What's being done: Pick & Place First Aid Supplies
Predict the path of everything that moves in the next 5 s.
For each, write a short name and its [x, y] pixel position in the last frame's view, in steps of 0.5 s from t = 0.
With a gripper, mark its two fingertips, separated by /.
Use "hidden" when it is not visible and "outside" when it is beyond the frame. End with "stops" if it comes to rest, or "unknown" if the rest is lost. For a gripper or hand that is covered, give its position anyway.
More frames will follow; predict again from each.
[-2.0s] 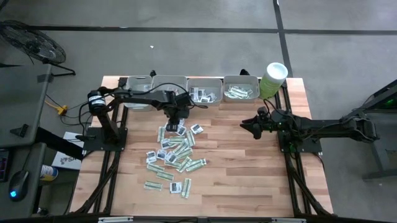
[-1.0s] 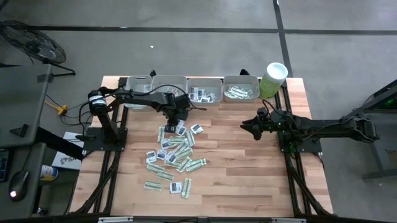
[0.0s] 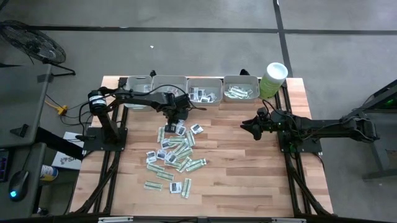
small white square packet: [180, 123] [179, 123] [182, 120] [187, 115] [196, 106] [200, 94] stops
robot's left gripper: [178, 121]/[177, 121] [176, 121]/[176, 121] [179, 118]/[179, 118] [184, 113]/[184, 113] [195, 101]/[195, 101] [196, 93]/[196, 93] [198, 92]/[198, 92] [197, 92]/[197, 93] [185, 96]/[186, 98] [180, 103]/[181, 105] [176, 119]/[177, 121]

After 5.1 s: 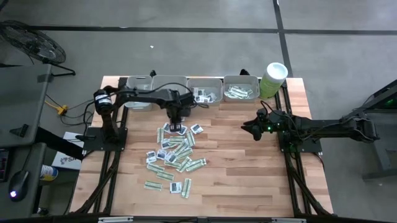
white and blue square packet: [181, 116] [181, 116] [181, 116] [181, 116] hidden hidden hidden hidden hidden hidden [207, 67]
robot's left gripper: [178, 120]/[178, 122] [178, 122]/[178, 124] [181, 118]/[180, 121] [180, 118]/[179, 124] [175, 124]/[175, 125] [178, 114]/[178, 114] [185, 106]/[185, 106] [176, 103]/[176, 103] [167, 99]/[167, 99] [194, 97]/[194, 97] [203, 73]/[203, 73]

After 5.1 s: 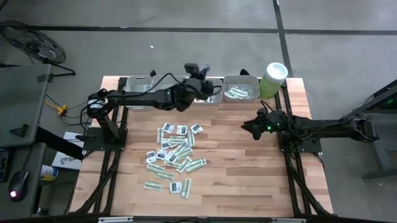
white and blue square packet: [207, 67] [211, 63] [212, 67] [214, 71] [215, 74] [214, 74] [214, 75] [215, 77] stops
robot's left gripper: [205, 69]/[205, 69] [211, 65]/[211, 65] [211, 66]/[211, 66] [213, 75]/[213, 75] [213, 77]/[213, 77] [213, 77]/[213, 77] [212, 77]/[212, 77] [203, 68]/[203, 70] [198, 79]/[199, 81] [204, 77]/[205, 81] [210, 77]/[212, 83]
robot's right gripper: [241, 127]/[243, 124] [241, 125]/[243, 122] [240, 123]/[242, 120] [237, 97]/[239, 93] [222, 75]/[224, 72] [215, 76]/[218, 74] [217, 76]/[217, 76] [219, 77]/[219, 77] [220, 79]/[220, 79] [218, 80]/[218, 80] [217, 81]/[217, 81]

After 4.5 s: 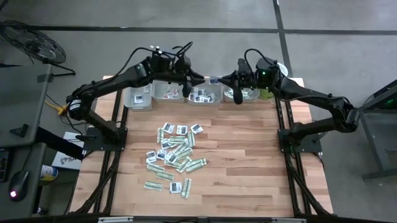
white and blue square packet: [214, 80] [214, 80] [213, 79] [210, 78] [194, 76] [172, 76] [163, 81] [153, 85] [146, 89] [146, 89] hidden
robot's left gripper: [204, 78]/[204, 80] [209, 77]/[211, 83] [211, 78]/[212, 80] [212, 78]/[212, 78] [189, 76]/[189, 76] [164, 80]/[164, 80] [148, 94]/[148, 94] [140, 96]/[140, 96] [138, 97]/[139, 97] [141, 95]/[145, 94] [151, 92]/[155, 93]
robot's right gripper: [218, 80]/[218, 80] [217, 81]/[217, 81] [217, 80]/[217, 80] [218, 79]/[218, 77] [235, 73]/[238, 67] [239, 78]/[243, 72] [239, 78]/[243, 72] [239, 78]/[243, 72] [239, 78]/[243, 72] [235, 87]/[238, 81] [213, 111]/[214, 104]

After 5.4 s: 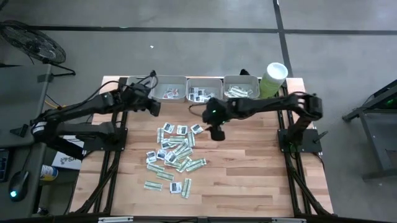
small white square packet: [197, 129] [197, 129] [197, 129] hidden hidden hidden hidden [198, 97] [198, 98] hidden [198, 98]
robot's right gripper: [206, 130]/[205, 122] [200, 132]/[198, 124] [200, 135]/[199, 128] [204, 134]/[203, 129] [206, 133]/[206, 132] [204, 128]/[204, 128] [195, 99]/[195, 99] [204, 96]/[205, 95] [206, 100]/[207, 96] [200, 113]/[200, 108] [194, 132]/[193, 127]

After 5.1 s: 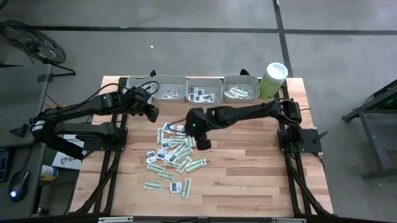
green and white wrapped bandage: [191, 139] [191, 139] [191, 139] hidden hidden hidden hidden hidden hidden hidden [239, 92]
robot's right gripper: [192, 135]/[191, 129] [192, 147]/[190, 139] [192, 149]/[190, 141] [194, 149]/[193, 141] [194, 144]/[192, 139] [195, 143]/[194, 142] [200, 143]/[200, 143] [204, 140]/[204, 140] [213, 129]/[213, 129] [223, 104]/[223, 104] [235, 85]/[235, 85]

